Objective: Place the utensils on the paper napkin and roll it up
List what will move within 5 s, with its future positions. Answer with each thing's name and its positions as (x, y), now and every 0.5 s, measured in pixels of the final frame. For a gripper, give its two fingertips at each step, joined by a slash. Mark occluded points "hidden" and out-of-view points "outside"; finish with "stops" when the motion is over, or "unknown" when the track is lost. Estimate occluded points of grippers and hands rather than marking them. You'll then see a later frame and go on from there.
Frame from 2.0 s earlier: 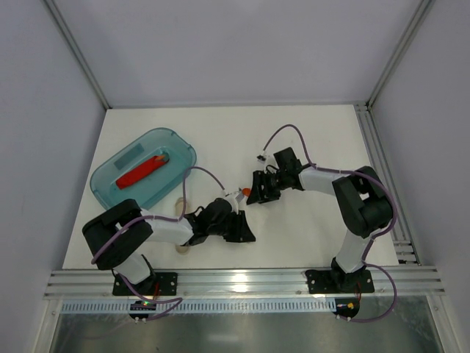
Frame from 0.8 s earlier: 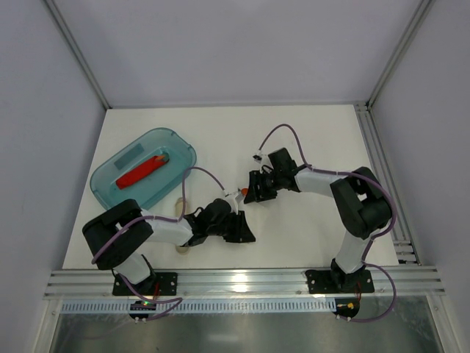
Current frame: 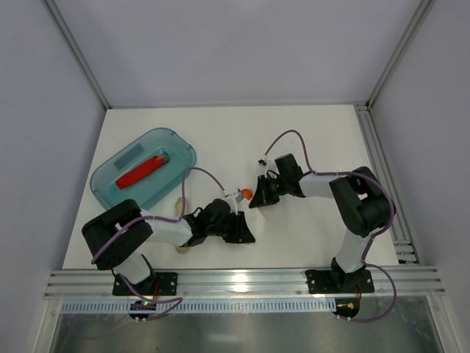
white napkin roll with utensils: (251, 215) (251, 215) (252, 213) (253, 210) (254, 204) (255, 201) (255, 201) (256, 200) (257, 195) (256, 190) (256, 189)
robot's left gripper: (250, 239)/(254, 239) (241, 225)/(251, 226) (228, 216)/(238, 213) (232, 217)/(241, 215) (239, 210)/(246, 208) (246, 205)/(249, 205) (252, 207)/(253, 206) (254, 206)/(254, 206) (255, 203)/(256, 203) (253, 194)/(255, 194) (255, 195)/(257, 195)
robot's right gripper: (251, 207)/(251, 207) (252, 206)/(252, 206) (252, 201)/(252, 201) (252, 198)/(252, 198) (254, 192)/(254, 192) (254, 189)/(254, 189) (254, 189)/(254, 189) (255, 190)/(255, 190) (261, 181)/(270, 179) (259, 187)/(266, 185) (254, 189)/(261, 187)

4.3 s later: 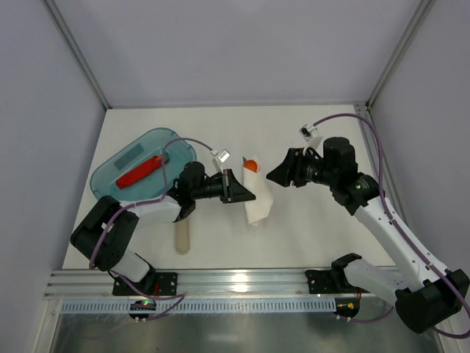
white napkin roll with utensils: (256, 191) (256, 190) (256, 188) (256, 188) (256, 188) (254, 186) (252, 183) (252, 181) stops
robot's left gripper: (254, 197)/(255, 197) (256, 196)/(257, 196) (256, 194)/(257, 195) (257, 194)/(258, 194) (258, 194)/(259, 194) (256, 193)/(257, 193) (254, 190)/(255, 191) (255, 188)/(256, 189) (253, 189)/(254, 189) stops
robot's right gripper: (267, 176)/(277, 174) (254, 190)/(262, 188) (254, 188)/(262, 186) (254, 187)/(263, 185) (252, 186)/(258, 184) (257, 192)/(264, 190) (260, 202)/(265, 200) (260, 206)/(262, 204) (264, 206)/(266, 204) (270, 199)/(274, 197) (256, 201)/(262, 198)

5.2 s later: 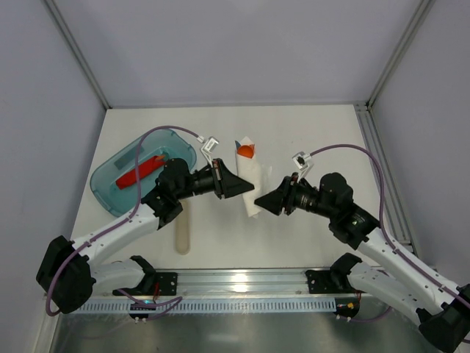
white napkin roll with utensils: (250, 177) (250, 179) (249, 176) (250, 177) (253, 179) (254, 180) (257, 183) (258, 182) (256, 183) stops
robot's left gripper: (252, 185)/(253, 186) (251, 187)/(252, 187) (252, 184)/(253, 185) (254, 185)/(255, 186) (257, 188)/(258, 188) (258, 188)/(258, 189) (259, 190)/(260, 191) (257, 188)/(260, 193) (260, 188)/(262, 191) (261, 190)/(261, 191) (261, 192)/(261, 193)
robot's right gripper: (256, 200)/(262, 197) (266, 198)/(273, 195) (255, 199)/(261, 196) (253, 199)/(259, 195) (255, 199)/(260, 195) (255, 200)/(257, 197) (259, 201)/(260, 200) (260, 201)/(260, 200) (259, 201)/(259, 201) (257, 206)/(260, 202) (253, 216)/(255, 212)

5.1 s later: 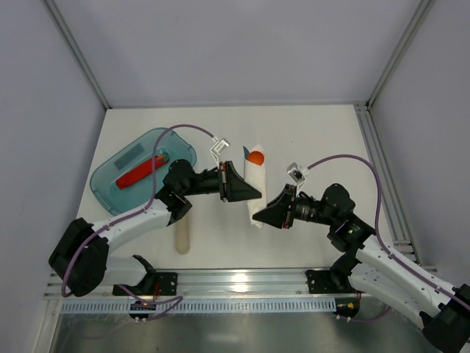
white napkin roll with utensils: (256, 186) (248, 180) (207, 167) (166, 157) (157, 165) (161, 171) (164, 179) (163, 184) (162, 189) stops
robot's left gripper: (261, 193)/(261, 193) (253, 186)/(254, 187) (179, 136)/(180, 135) (165, 157)/(167, 156) (157, 167)/(159, 167) (157, 173)/(159, 173) (164, 185)/(165, 186) (163, 190)/(164, 191) (161, 197)/(162, 198) (157, 195)/(163, 198) (154, 191)/(161, 195)
robot's right gripper: (253, 216)/(254, 213) (256, 221)/(260, 212) (270, 212)/(280, 199) (268, 213)/(279, 200) (268, 215)/(278, 202) (266, 216)/(278, 204) (266, 219)/(277, 205) (268, 222)/(277, 207) stops

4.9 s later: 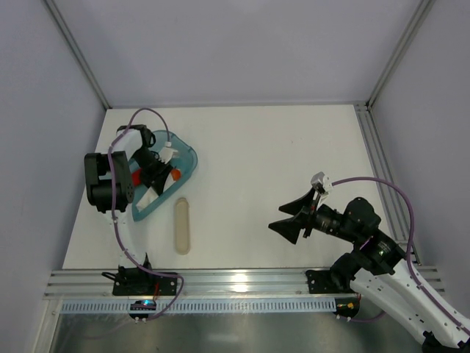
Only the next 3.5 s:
robot's left gripper: (155, 192)/(162, 196) (151, 188)/(159, 193) (148, 177)/(157, 182) (152, 187)/(160, 190) (151, 176)/(160, 180) (202, 150)/(222, 164) (212, 189)/(234, 191) (209, 188)/(231, 191)
robot's right gripper: (269, 224)/(278, 208) (268, 223)/(277, 208) (267, 223)/(277, 208) (267, 222)/(276, 208) (269, 219)/(279, 206) (277, 196)/(297, 190) (293, 186)/(318, 188) (292, 186)/(317, 188)

